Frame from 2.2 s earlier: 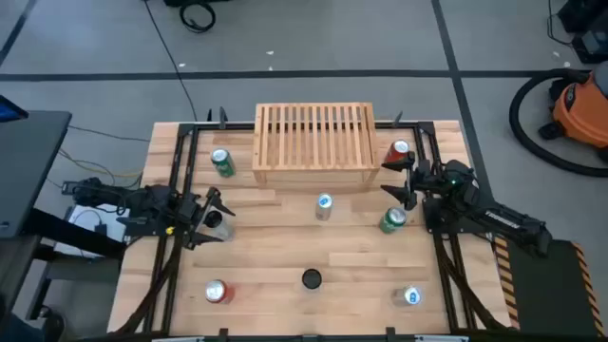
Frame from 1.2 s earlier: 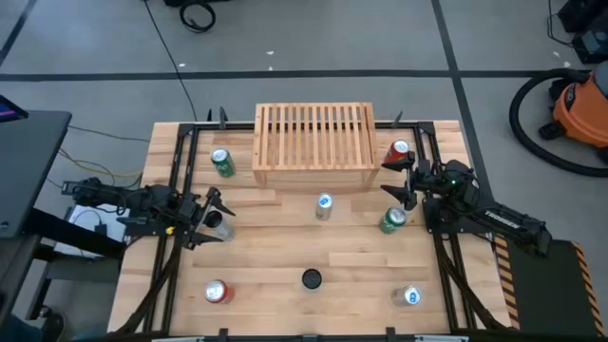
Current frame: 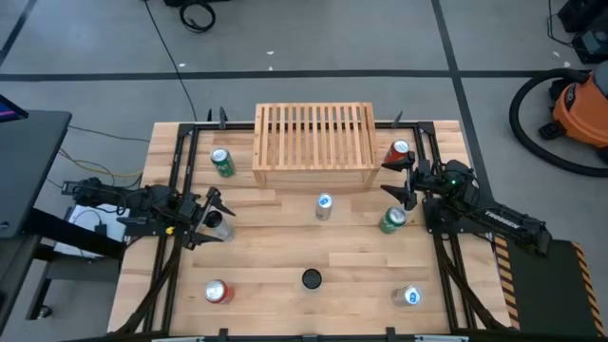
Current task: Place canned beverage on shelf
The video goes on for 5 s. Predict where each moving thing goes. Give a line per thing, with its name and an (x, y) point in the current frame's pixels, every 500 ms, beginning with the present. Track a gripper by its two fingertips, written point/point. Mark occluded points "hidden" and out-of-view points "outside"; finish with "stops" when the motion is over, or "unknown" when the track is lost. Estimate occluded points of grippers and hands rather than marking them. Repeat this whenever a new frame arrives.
robot's left gripper: (235, 216)/(223, 241) (235, 216)/(223, 241) (235, 216)/(223, 241) (233, 215)/(221, 239) (235, 210)/(224, 235) (235, 209)/(225, 233) (235, 209)/(225, 233) (235, 209)/(225, 233) (235, 189)/(234, 212) (224, 165)/(229, 188) (221, 157)/(227, 178)
robot's right gripper: (380, 185)/(381, 165) (380, 185)/(381, 165) (380, 185)/(381, 165) (381, 173)/(386, 154) (391, 165)/(392, 148) (397, 154)/(400, 138) (398, 151)/(402, 136) (399, 147)/(407, 129) (389, 146)/(400, 128) (398, 135)/(418, 127) (397, 137)/(418, 135)

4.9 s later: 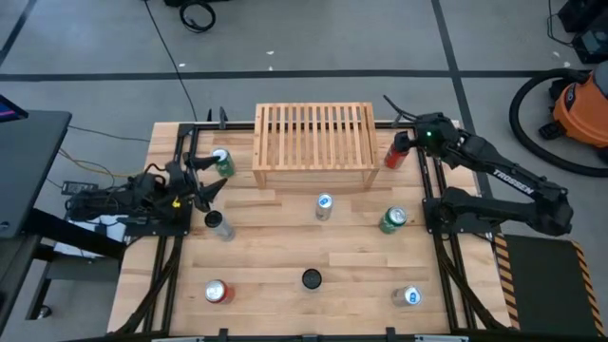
red soda can: (396, 154) (396, 154) (396, 154) (396, 154) (396, 155) (397, 154) (395, 139) (391, 119) (377, 111) (364, 111) (361, 112)
robot's right gripper: (397, 134)/(418, 132) (397, 137)/(419, 137) (391, 145)/(412, 144) (388, 152)/(409, 149) (392, 154)/(409, 152) (393, 154)/(409, 150) (392, 138)/(408, 131) (394, 118)/(410, 109) (374, 112)/(386, 98) (363, 118)/(369, 101) (358, 119)/(364, 102)

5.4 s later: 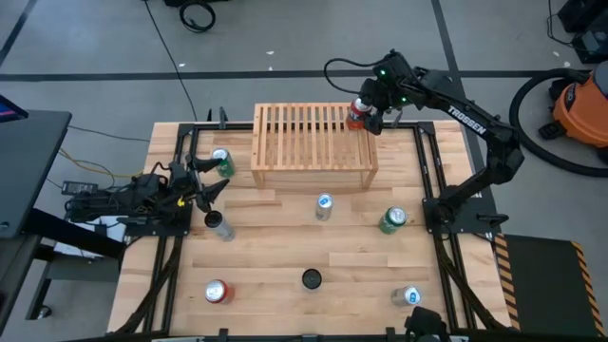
robot's right gripper: (359, 120)/(365, 101) (357, 117)/(366, 95) (361, 111)/(373, 90) (358, 99)/(378, 87) (354, 105)/(377, 96) (352, 106)/(375, 99) (352, 107)/(372, 100) (349, 109)/(365, 101) (349, 110)/(361, 97) (352, 111)/(360, 97) (354, 113)/(361, 98)

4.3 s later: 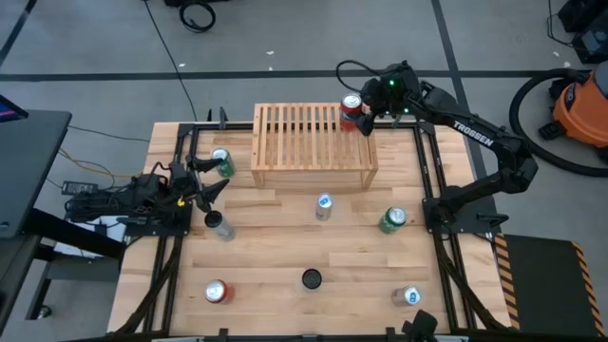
robot's right gripper: (348, 113)/(357, 99) (353, 114)/(359, 99) (356, 112)/(363, 97) (356, 116)/(364, 99) (360, 115)/(368, 96) (374, 122)/(384, 105) (387, 161)/(394, 144) (394, 187)/(400, 170) (400, 206)/(409, 187) (396, 221)/(406, 202) (391, 228)/(401, 208)

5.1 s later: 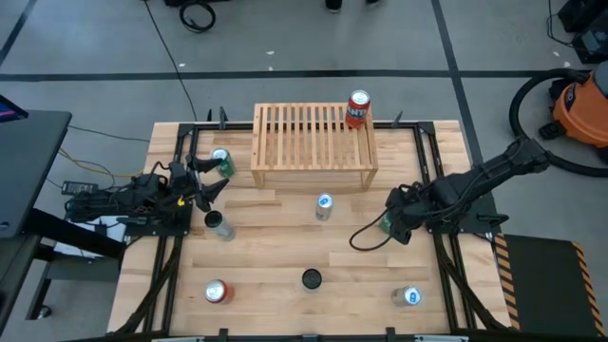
green soda can: (392, 220) (392, 221) (392, 222) (391, 223) (389, 224) (389, 224) (382, 227) (368, 202) (354, 176) (344, 151) (334, 125)
robot's left gripper: (223, 160)/(229, 180) (223, 161)/(229, 180) (224, 161)/(230, 180) (225, 162)/(231, 181) (225, 162)/(231, 181) (225, 162)/(231, 181) (225, 163)/(231, 181) (227, 166)/(231, 184) (228, 169)/(233, 186) stops
robot's right gripper: (392, 228)/(402, 208) (392, 230)/(402, 210) (394, 225)/(405, 206) (391, 231)/(402, 212) (389, 233)/(399, 214) (390, 232)/(399, 218) (383, 233)/(392, 219) (373, 214)/(382, 199) (355, 179)/(363, 162) (342, 140)/(350, 124) (333, 123)/(341, 108)

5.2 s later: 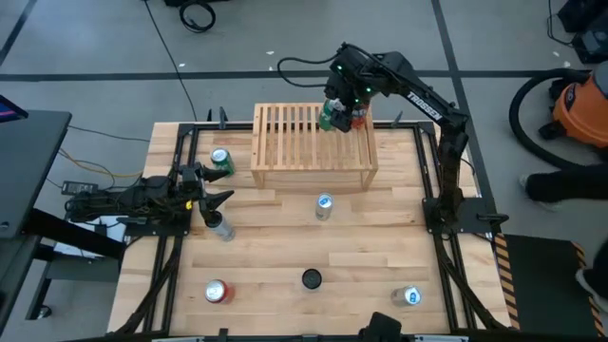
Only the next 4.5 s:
robot's right gripper: (332, 121)/(340, 105) (333, 120)/(340, 104) (332, 124)/(339, 109) (329, 124)/(336, 107) (326, 121)/(333, 104) (326, 122)/(333, 103) (326, 115)/(333, 96) (325, 115)/(332, 95) (324, 131)/(328, 121) (321, 131)/(321, 131)

